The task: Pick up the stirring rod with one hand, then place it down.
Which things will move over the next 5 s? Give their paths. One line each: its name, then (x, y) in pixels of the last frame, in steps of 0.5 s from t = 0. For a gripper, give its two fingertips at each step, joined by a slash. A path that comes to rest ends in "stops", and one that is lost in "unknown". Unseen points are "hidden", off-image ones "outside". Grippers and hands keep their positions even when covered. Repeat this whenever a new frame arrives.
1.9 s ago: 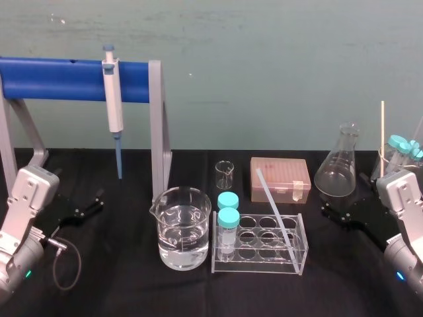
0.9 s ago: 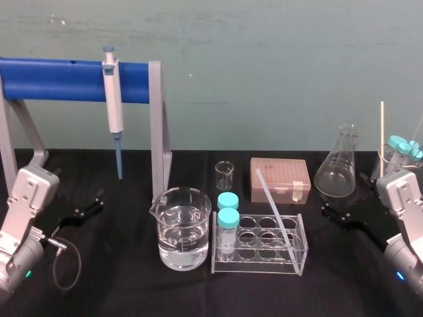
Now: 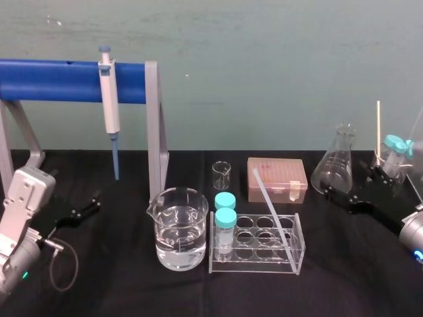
translucent white stirring rod: (278, 220) (278, 220) (278, 220) (278, 220) (278, 220) (278, 220) (279, 220) (281, 212) (287, 207) (297, 184) (311, 139)
robot's right gripper: (323, 180)/(357, 165) (288, 195)/(313, 180) (261, 210)/(283, 189) (250, 212)/(272, 189) (252, 209)/(270, 190) (258, 204)/(266, 195) (263, 201)/(265, 199) (267, 191)/(269, 190) (276, 191)/(278, 189) (291, 164)/(293, 162) (308, 117)/(311, 115)

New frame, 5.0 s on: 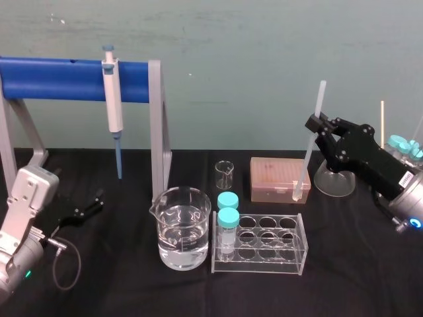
translucent white stirring rod: (311, 139) (311, 139) (310, 140) (308, 142) (307, 143) (306, 145) (306, 147) (305, 149) (302, 164) (297, 181) (291, 189)
robot's right gripper: (308, 117)/(311, 115) (307, 117)/(310, 115) (306, 118)/(308, 116) (304, 121)/(306, 119) (303, 122)/(305, 120) (301, 124)/(303, 122) (301, 126)/(303, 124) (300, 129)/(303, 127) (300, 147)/(302, 144) (295, 162)/(296, 160) (287, 171)/(289, 169)

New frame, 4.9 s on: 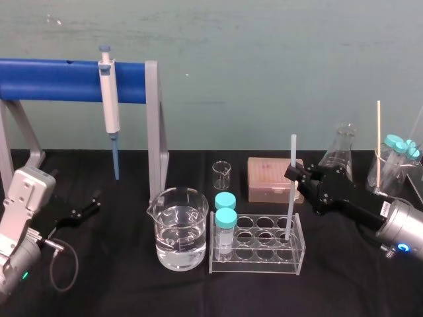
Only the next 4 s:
translucent white stirring rod: (291, 187) (288, 197) (284, 207) (281, 213) (278, 218) (275, 222) stops
robot's right gripper: (288, 169)/(290, 167) (282, 184)/(283, 182) (277, 193)/(279, 191) (276, 195)/(278, 193) (271, 197)/(278, 188) (266, 203)/(282, 183) (317, 162)/(349, 152) (317, 186)/(349, 179) (319, 184)/(350, 177)

